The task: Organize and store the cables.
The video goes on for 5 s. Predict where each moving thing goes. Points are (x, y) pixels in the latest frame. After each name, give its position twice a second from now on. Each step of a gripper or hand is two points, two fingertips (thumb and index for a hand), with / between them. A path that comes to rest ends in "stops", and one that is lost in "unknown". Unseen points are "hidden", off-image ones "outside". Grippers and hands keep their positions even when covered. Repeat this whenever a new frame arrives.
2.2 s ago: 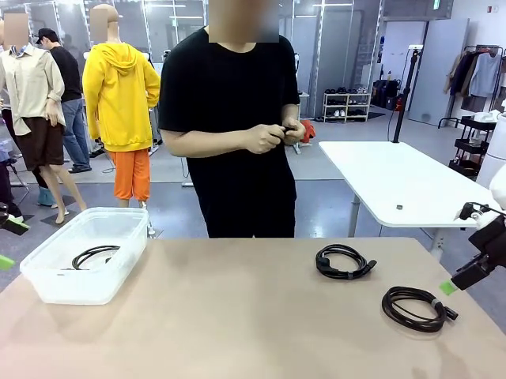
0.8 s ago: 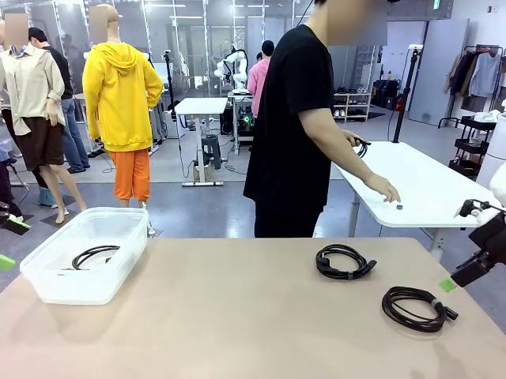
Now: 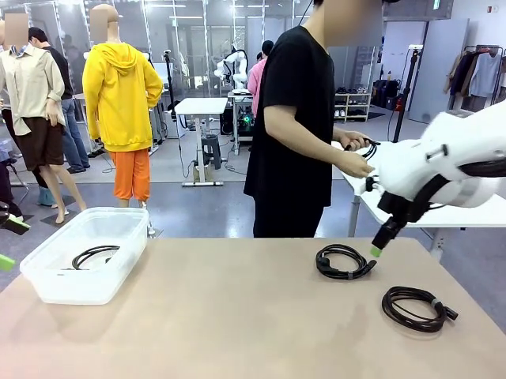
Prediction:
coiled black power cable: (345, 262) (345, 262) (345, 262) (345, 262) (345, 262) (346, 262) (348, 261) (346, 258) (340, 252) (316, 253) (271, 271)
coiled black USB cable: (362, 149) (361, 148) (354, 143) (349, 141) (346, 144) (344, 144) (342, 142) (342, 141) hidden hidden hidden
hand on the left: (369, 165)/(373, 170) (369, 129)/(371, 134) (371, 121)/(374, 126) (368, 118)/(372, 125) (365, 119)/(369, 126) (364, 120)/(367, 127) (362, 121)/(365, 127) (359, 121)/(362, 127) (354, 118)/(358, 125) stops
hand on the right: (368, 138)/(363, 145) (368, 132)/(366, 141) (366, 122)/(366, 132) (363, 117)/(365, 129) (359, 117)/(362, 130) (359, 119)/(362, 130) (359, 120)/(363, 129) (360, 120)/(364, 128) outside outside outside
robot's right gripper: (390, 239)/(374, 254) (369, 236)/(359, 254) (354, 242)/(360, 263) (347, 261)/(353, 282) (349, 269)/(355, 289) (350, 275)/(352, 284) (349, 275)/(350, 280) (350, 271)/(351, 275) (344, 252)/(344, 256) (314, 268)/(314, 272) (262, 287)/(262, 291)

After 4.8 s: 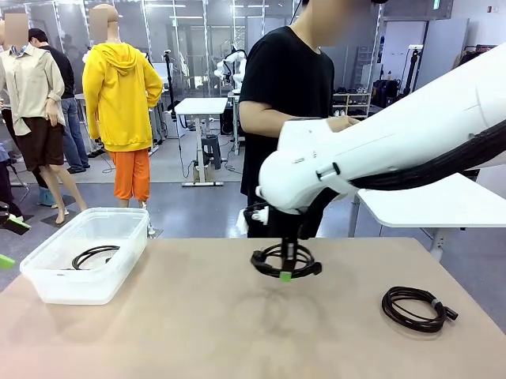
coiled black power cable: (285, 261) (248, 287) (247, 295) (247, 302) stops
coiled black USB cable: hidden hidden hidden hidden hidden (338, 145) (338, 146) (341, 149) (318, 160) (288, 169) (262, 180)
small grey cable strap: hidden hidden hidden hidden hidden hidden hidden hidden hidden (289, 169) (259, 180)
hand on the left: (353, 119)/(359, 124) (353, 124)/(357, 130) (355, 126)/(358, 132) (355, 128)/(358, 135) (351, 130)/(355, 137) (354, 133)/(356, 141) (355, 134)/(357, 143) (344, 145)/(344, 153) (312, 158)/(313, 166) (274, 167)/(276, 176) (248, 178)/(251, 189)
hand on the right: outside (357, 121)/(361, 129) (357, 123)/(362, 130) (357, 124)/(362, 131) (355, 127)/(360, 134) (357, 129)/(361, 139) (359, 133)/(361, 143) (350, 142)/(349, 153) (324, 155)/(324, 165) (293, 163)/(296, 173) (273, 172)/(275, 185)
robot's left gripper: (12, 265)/(27, 232) (12, 265)/(27, 232) (12, 265)/(27, 232) (12, 265)/(27, 232) (12, 265)/(27, 232) (12, 265)/(27, 232) (12, 265)/(27, 232) (12, 265)/(27, 232) (33, 258)/(48, 224) (137, 278)/(152, 242) (175, 305)/(185, 271)
robot's right gripper: (280, 278)/(280, 282) (248, 302)/(248, 307) (247, 306)/(246, 319) (252, 298)/(251, 322) (284, 272)/(280, 295) (361, 247)/(361, 266) (443, 252)/(444, 272) (469, 256)/(468, 277) (462, 256)/(462, 277) stops

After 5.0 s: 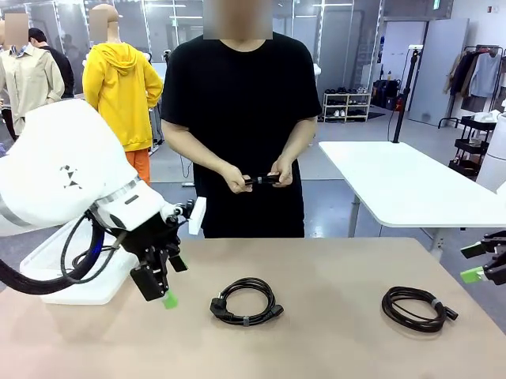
coiled black power cable: (247, 302) (247, 302) (247, 302) (247, 302) (247, 302) (247, 302) (247, 302) (247, 299) (243, 285) (234, 242) (232, 240)
coiled black USB cable: (262, 180) (275, 202) (293, 225) (326, 268) (321, 276) stops
small grey cable strap: (259, 180) (273, 201) (299, 227) (335, 281) (326, 291) stops
hand on the left: (248, 178)/(251, 189) (263, 189)/(260, 202) (262, 213)/(265, 222) (236, 214)/(232, 223) outside outside outside outside outside outside outside
hand on the right: (273, 172)/(275, 185) (284, 196)/(290, 207) (305, 215)/(298, 219) (331, 250)/(323, 246) (335, 251)/(347, 263) (318, 222)/(321, 227) (309, 206)/(309, 212) (309, 216)/(311, 223) (297, 232)/(302, 238) (315, 232)/(319, 238) (320, 232)/(324, 238)
robot's left gripper: (175, 305)/(185, 271) (185, 311)/(193, 277) (192, 315)/(199, 282) (234, 323)/(232, 293) (244, 325)/(241, 297) (243, 330)/(241, 303) (248, 322)/(247, 321) (250, 322)/(250, 317) (242, 306)/(243, 301) (231, 265)/(233, 260) (232, 268)/(233, 263)

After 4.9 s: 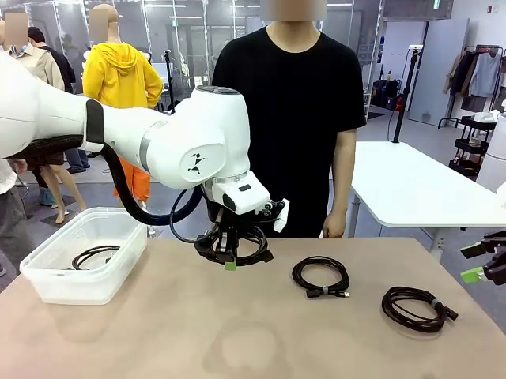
coiled black power cable: (235, 244) (218, 223) (124, 203) (69, 203) (70, 205) (82, 217) (87, 236) (92, 254) stops
hand on the left: outside outside (191, 231)/(188, 238) (190, 231)/(187, 238) (198, 232)/(195, 239) stops
hand on the right: (325, 232)/(329, 238) (299, 232)/(303, 238) (281, 232)/(285, 238) (277, 232)/(281, 238) (284, 232)/(288, 238) stops
robot's left gripper: (231, 268)/(233, 262) (208, 244)/(211, 239) (108, 225)/(113, 220) (45, 224)/(52, 219) (47, 225)/(54, 220) (62, 237)/(69, 232) (69, 252)/(74, 248) (70, 267)/(92, 251) (69, 263)/(90, 248) (66, 262)/(92, 243) (66, 262)/(92, 243)

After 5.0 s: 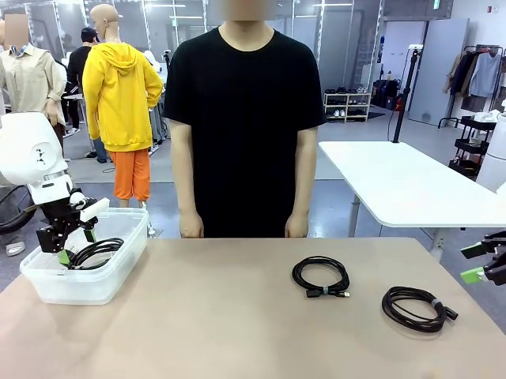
robot's left gripper: (66, 262)/(92, 243) (68, 260)/(93, 241) (75, 232)/(91, 215) (33, 236)/(40, 215) (18, 257)/(20, 233) stops
robot's right gripper: (464, 256)/(463, 278) (464, 256)/(463, 278) (464, 256)/(463, 278) (464, 256)/(463, 277) (464, 256)/(463, 277) (464, 256)/(463, 277) (464, 256)/(463, 277) (463, 255)/(462, 276) (413, 228)/(416, 254) (354, 246)/(360, 272) (330, 265)/(337, 289)

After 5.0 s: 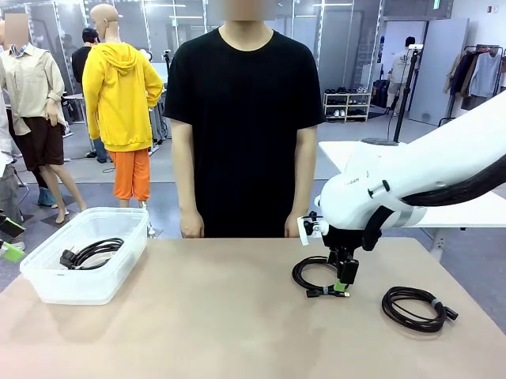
coiled black USB cable: (321, 276) (321, 276) (321, 276) (319, 274) (312, 262) (304, 250) (281, 258) (248, 280) (235, 297) (238, 305) (238, 305)
small grey cable strap: (326, 291) (326, 291) (326, 291) (326, 291) hidden hidden hidden hidden hidden hidden (243, 323)
robot's right gripper: (330, 265)/(337, 289) (326, 272)/(332, 296) (325, 284)/(329, 301) (324, 289)/(326, 299) (324, 284)/(325, 289) (318, 261)/(319, 265) (273, 272)/(273, 277) (241, 299)/(241, 304) (241, 314)/(241, 319) (244, 307)/(245, 330) (257, 280)/(255, 306)

